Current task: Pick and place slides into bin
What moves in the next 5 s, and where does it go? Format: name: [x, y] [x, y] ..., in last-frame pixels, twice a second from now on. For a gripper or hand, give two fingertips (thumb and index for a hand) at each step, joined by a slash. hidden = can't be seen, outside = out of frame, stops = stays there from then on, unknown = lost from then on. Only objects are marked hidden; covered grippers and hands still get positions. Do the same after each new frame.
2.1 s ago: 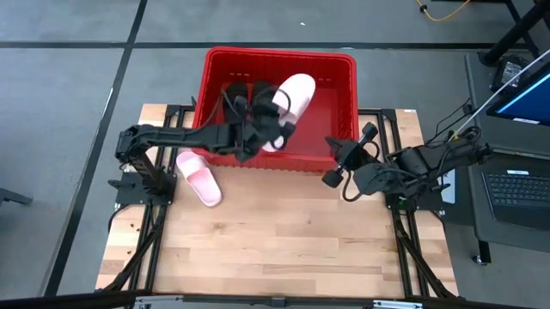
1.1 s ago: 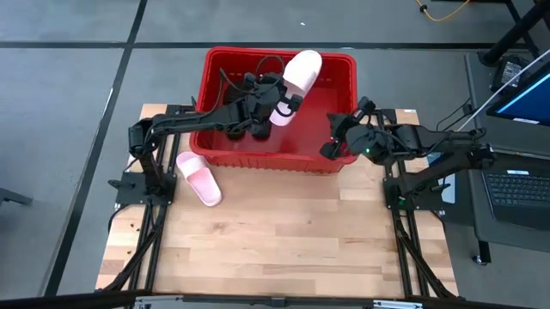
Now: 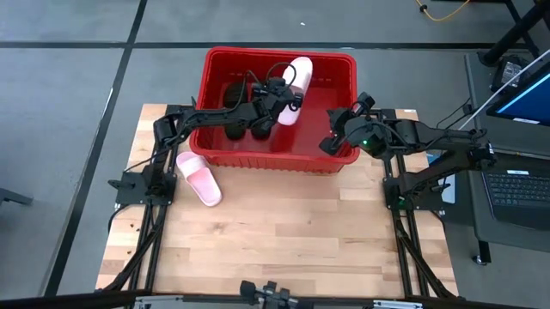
pink slide: [295, 91] [292, 95] [290, 100] [290, 100] [291, 99] [295, 93] [294, 96] [293, 102] [291, 105] stops
robot's left gripper: [282, 81]/[282, 81] [280, 85]/[280, 85] [278, 91]/[278, 91] [277, 89]/[277, 89] [279, 88]/[279, 88] [289, 79]/[289, 79] [286, 87]/[286, 87] [283, 89]/[283, 89] [280, 97]/[280, 97] stops
robot's right gripper: [327, 111]/[327, 110] [328, 110]/[329, 110] [327, 110]/[327, 110] [325, 107]/[325, 107] [325, 103]/[325, 103] [324, 101]/[324, 101] [323, 100]/[324, 100] [323, 100]/[323, 100] [323, 101]/[323, 101] [318, 106]/[318, 106] [319, 107]/[319, 106]

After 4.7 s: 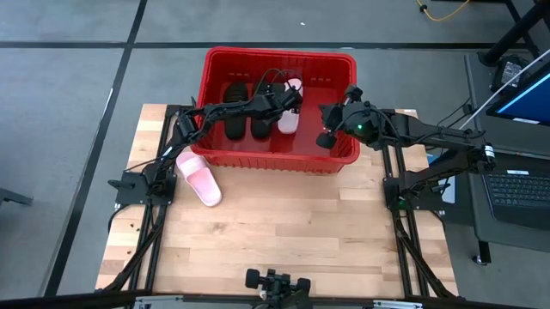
robot's left gripper: [279, 97]/[280, 97] [278, 97]/[283, 98] [280, 99]/[285, 100] [279, 96]/[286, 96] [281, 100]/[288, 101] [283, 101]/[290, 105] [285, 104]/[291, 111] [283, 94]/[287, 102] [287, 83]/[293, 92] [272, 108]/[276, 117] [238, 146]/[241, 153]
robot's right gripper: [319, 106]/[319, 106] [319, 107]/[319, 107] [319, 110]/[319, 109] [318, 111]/[318, 111] [316, 115]/[316, 115] [315, 121]/[316, 121] [317, 122]/[317, 122] [316, 122]/[316, 122] [314, 124]/[314, 123] [312, 134]/[312, 134] [300, 147]/[300, 147]

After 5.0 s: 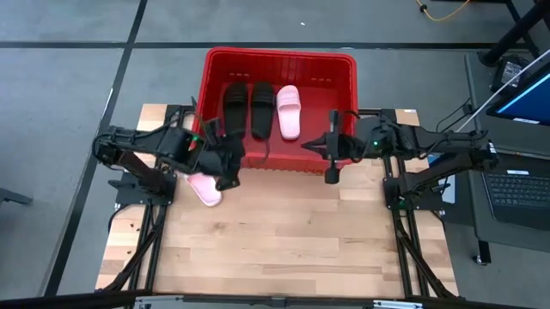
pink slide: [198, 179] [198, 179] [198, 179] [198, 179] [198, 179] [198, 179] [198, 179] [200, 180] [203, 182] [211, 204] [228, 210]
robot's left gripper: [238, 146]/[241, 153] [202, 160]/[204, 167] [197, 181]/[198, 187] [190, 178]/[193, 184] [194, 181]/[198, 188] [195, 179]/[199, 185] [193, 173]/[198, 178] [188, 171]/[193, 176] [194, 171]/[195, 172] [203, 192]/[203, 192] [219, 196]/[219, 196]
robot's right gripper: [300, 147]/[300, 147] [260, 163]/[260, 163] [256, 160]/[256, 160] [259, 166]/[259, 165] [260, 166]/[260, 166] [261, 163]/[261, 162] [260, 165]/[260, 165] [260, 164]/[260, 164] [260, 164]/[260, 164] [260, 164]/[260, 164] [263, 168]/[263, 167]

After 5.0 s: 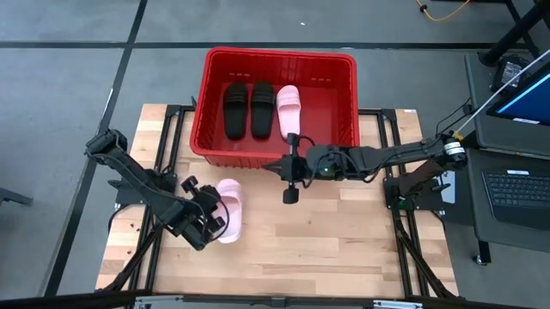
pink slide: [228, 210] [246, 188] [259, 175] [257, 165] [260, 155] [260, 155] [260, 155] [262, 155] stops
robot's left gripper: [219, 196]/[219, 196] [238, 173]/[238, 173] [253, 163]/[253, 163] [252, 152]/[252, 152] [253, 143]/[253, 143] [253, 141]/[253, 142] [253, 142]/[253, 142] [255, 145]/[255, 145] stops
robot's right gripper: [263, 168]/[263, 167] [263, 176]/[263, 175] [264, 174]/[264, 171] [265, 181]/[268, 170] [261, 166]/[265, 156] [258, 164]/[262, 155] [261, 154]/[265, 146] [264, 153]/[268, 144] stops

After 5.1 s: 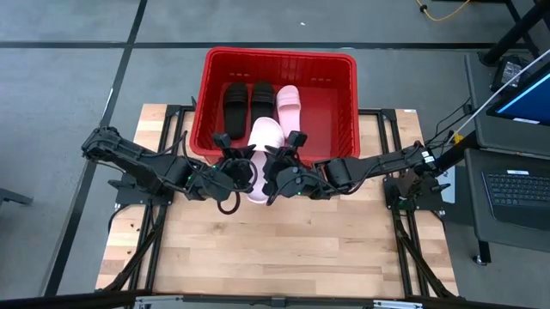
pink slide: [264, 159] [264, 154] [277, 145] [292, 124] [308, 104] [313, 96] [313, 100] [315, 103] stops
hand on the right: outside outside outside outside outside outside [354, 300]/[363, 290] [353, 289]/[364, 280] [351, 281]/[361, 272] [345, 274]/[356, 266] [345, 273]/[355, 264]
robot's left gripper: [255, 147]/[256, 147] [254, 151]/[255, 154] [241, 143]/[243, 149] [229, 134]/[229, 134] [222, 125]/[222, 125] [218, 117]/[218, 117] [216, 114]/[216, 114] stops
robot's right gripper: [265, 148]/[267, 145] [269, 145]/[269, 144] [281, 133]/[281, 132] [307, 113]/[308, 112] [312, 90]/[312, 89] [314, 81]/[314, 80] [315, 85]/[315, 84] [316, 89]/[316, 88] [316, 92]/[317, 92] stops

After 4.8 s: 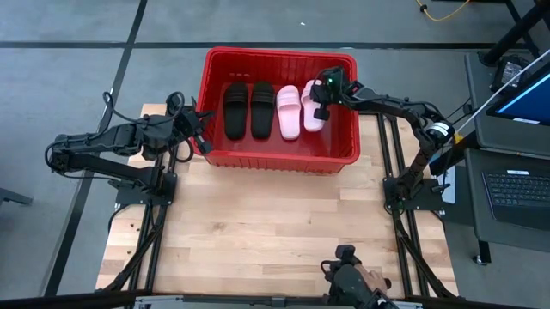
hand on the right: [345, 273]/[356, 264] [344, 272]/[354, 264] [343, 272]/[353, 263] [343, 271]/[353, 262] [342, 271]/[354, 261] [340, 275]/[353, 264] [334, 289]/[347, 281] outside outside outside outside
robot's left gripper: [214, 110]/[214, 111] [214, 111]/[214, 111] [214, 111]/[214, 111] [216, 112]/[216, 112] [216, 112]/[216, 112] [216, 112]/[216, 112] [216, 112]/[216, 112] [220, 117]/[220, 117] [228, 142]/[228, 142] [221, 167]/[221, 167] [193, 154]/[193, 154]
robot's right gripper: [314, 93]/[314, 93] [313, 97]/[313, 96] [314, 96]/[314, 96] [312, 96]/[312, 95] [312, 98]/[313, 94] [313, 99]/[315, 93] [307, 96]/[308, 90] [294, 91]/[295, 91] [273, 127]/[273, 127] [261, 182]/[261, 181] [246, 174]/[247, 174]

